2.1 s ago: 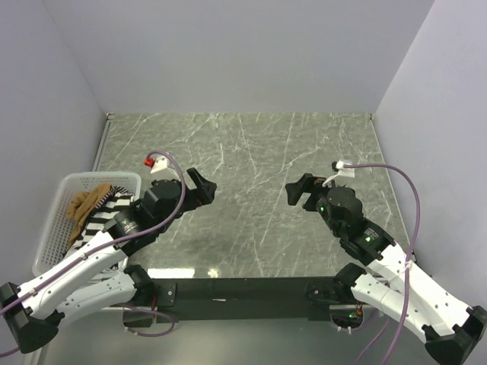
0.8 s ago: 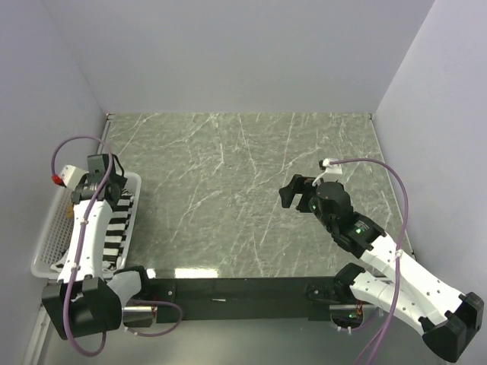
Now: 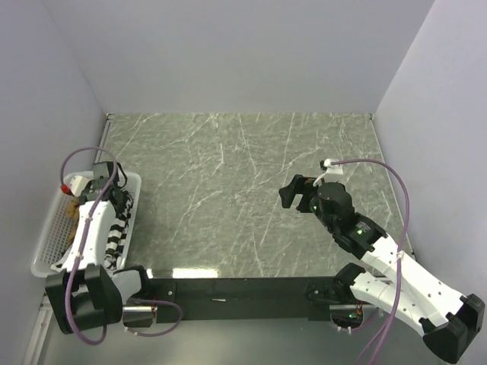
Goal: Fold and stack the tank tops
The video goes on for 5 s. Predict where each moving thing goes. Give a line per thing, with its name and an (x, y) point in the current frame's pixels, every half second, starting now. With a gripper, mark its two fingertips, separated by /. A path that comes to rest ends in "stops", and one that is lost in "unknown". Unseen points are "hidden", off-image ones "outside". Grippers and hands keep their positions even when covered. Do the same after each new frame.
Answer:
wide-striped black and white tank top: (102, 227) (103, 194) (153, 156) (254, 150) (268, 186) (268, 186) (268, 186) (268, 186) (268, 186) (268, 186) (274, 164)
robot's left gripper: (118, 206)/(118, 206) (80, 158)/(80, 158) (116, 93)/(116, 93) (234, 168)/(241, 166) (225, 188)/(239, 184) (238, 175)/(254, 174) (263, 149)/(278, 150) (262, 155)/(275, 156) (275, 128)/(287, 129) (278, 156)/(285, 158) (267, 123)/(267, 123)
robot's right gripper: (281, 190)/(304, 191) (279, 182)/(302, 183) (294, 154)/(319, 158) (310, 155)/(334, 164) (294, 195)/(314, 203) (298, 182)/(315, 193) (300, 176)/(310, 184) (305, 180)/(305, 180) (305, 178)/(305, 178) (304, 177)/(304, 177) (316, 150)/(316, 150)

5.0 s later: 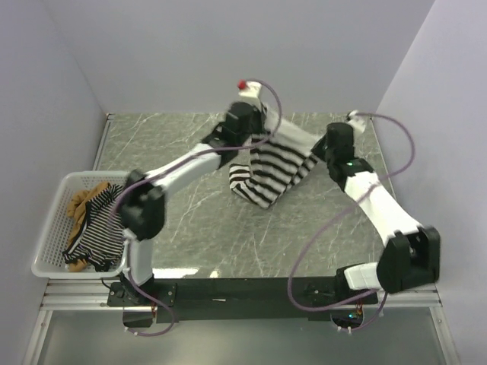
wide-striped black and white tank top: (274, 162) (297, 128) (273, 179) (248, 213) (250, 213) (251, 210) (257, 194) (261, 184) stops
robot's left gripper: (266, 116)/(266, 116) (242, 110)/(242, 110) (224, 99)/(224, 99) (198, 124)/(215, 117) (204, 157)/(207, 155) (209, 177)/(212, 176) (212, 165)/(214, 164) (213, 159)/(219, 154) (198, 153)/(206, 147) (184, 160)/(191, 154) (184, 160)/(190, 153)
robot's right gripper: (318, 145)/(318, 145) (364, 117)/(364, 117) (331, 109)/(331, 109) (291, 133)/(308, 138) (299, 174)/(312, 179) (303, 182)/(310, 185) (306, 165)/(306, 165) (309, 149)/(320, 154) (251, 193)/(258, 193) (204, 233)/(210, 231) (200, 241)/(206, 239)

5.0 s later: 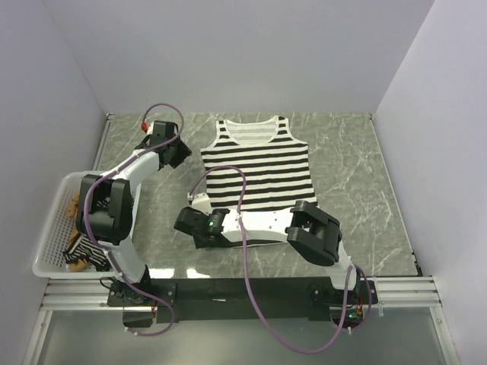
wide-striped black and white tank top: (259, 185) (259, 185) (260, 186) (261, 189) (262, 189) (252, 192) (245, 194) (252, 195) (255, 195) (252, 195) (246, 195)
robot's left gripper: (184, 160)/(190, 154) (185, 161)/(192, 155) (187, 174)/(196, 165) (195, 170)/(201, 165) (200, 165)/(202, 164) (184, 167)/(184, 167) (195, 153)/(195, 153) (222, 153)/(222, 153) (228, 156)/(235, 154) (225, 152)/(228, 150) (218, 161)/(218, 161)
robot's right gripper: (201, 241)/(207, 239) (205, 244)/(208, 242) (221, 251)/(221, 251) (219, 249)/(219, 249) (221, 248)/(221, 248) (205, 256)/(205, 256) (219, 249)/(219, 249) (246, 248)/(246, 248) (254, 252)/(256, 252) (251, 243)/(258, 243) (247, 248)/(249, 248)

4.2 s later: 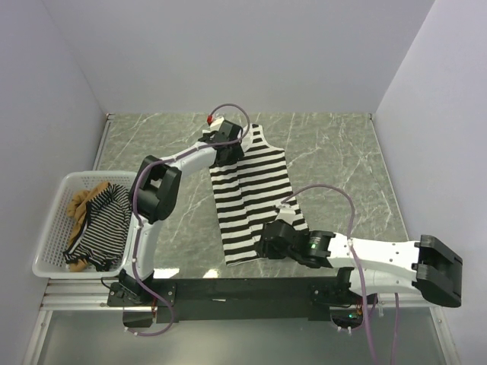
wide-striped black and white tank top: (256, 195) (249, 195) (243, 195) (238, 195) (238, 195) (238, 195) (238, 195) (238, 195) (239, 197) (242, 201) (246, 202)
robot's left gripper: (226, 160)/(239, 155) (220, 156)/(220, 156) (217, 157)/(218, 157) (210, 143)/(222, 137) (225, 128)/(234, 123) (256, 183)/(265, 182) (260, 209)/(268, 209) (265, 223)/(275, 224) (272, 244)/(279, 246) (266, 263)/(274, 266) (267, 266)/(273, 269)
robot's right gripper: (256, 249)/(264, 249) (246, 243)/(250, 242) (234, 249)/(235, 249) (199, 240)/(204, 239) (270, 163)/(278, 166) (284, 156)/(290, 159) (282, 161)/(289, 164) (281, 160)/(281, 160) (289, 173)/(289, 173) (296, 175)/(296, 175) (297, 174)/(297, 174)

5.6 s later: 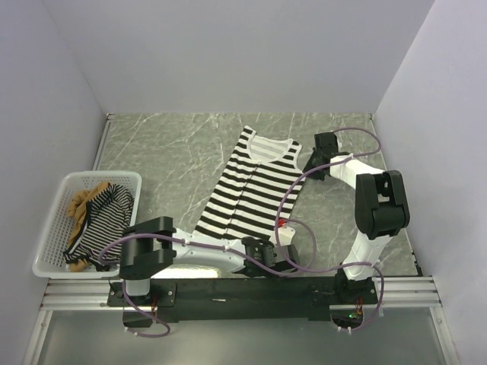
robot's left gripper: (274, 269)/(274, 269) (276, 255)/(276, 255) (249, 256)/(249, 256) (242, 256)/(242, 256) (242, 257)/(242, 257) (237, 257)/(243, 257) (215, 231)/(227, 228) (198, 251)/(211, 247) (206, 252)/(214, 249) (222, 260)/(225, 259) (214, 266)/(224, 264)
robot's right gripper: (307, 175)/(307, 175) (303, 162)/(303, 162) (274, 157)/(274, 157) (267, 158)/(267, 158) (265, 159)/(265, 159) (257, 154)/(264, 155) (266, 172)/(273, 174) (267, 249)/(274, 250) (266, 264)/(274, 264) (267, 271)/(271, 271) (283, 275)/(291, 276)

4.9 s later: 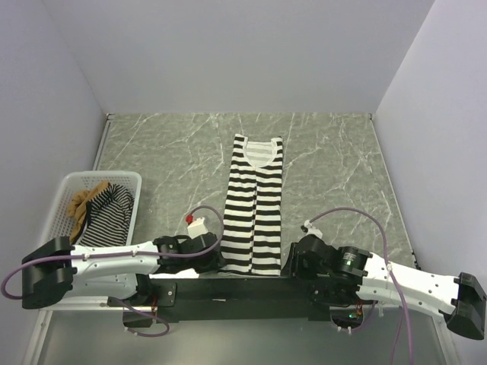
wide-striped black and white tank top: (253, 208) (253, 208) (253, 208) (253, 209) (253, 210) (255, 197) (255, 187) (254, 180) stops
robot's left gripper: (215, 266)/(225, 263) (216, 267)/(225, 264) (221, 267)/(223, 266) (221, 266)/(221, 266) (220, 269)/(220, 269) (231, 232)/(231, 232) (243, 202)/(243, 202) (238, 171)/(238, 171) (232, 167)/(244, 162) (230, 174)/(234, 172) (229, 206)/(231, 205)
robot's right gripper: (282, 274)/(290, 275) (280, 273)/(288, 275) (278, 273)/(282, 274) (277, 274)/(280, 274) (283, 269)/(283, 269) (279, 245)/(279, 245) (278, 201)/(278, 201) (273, 173)/(273, 173) (274, 171)/(284, 174) (277, 191)/(282, 192) (279, 218)/(281, 219)

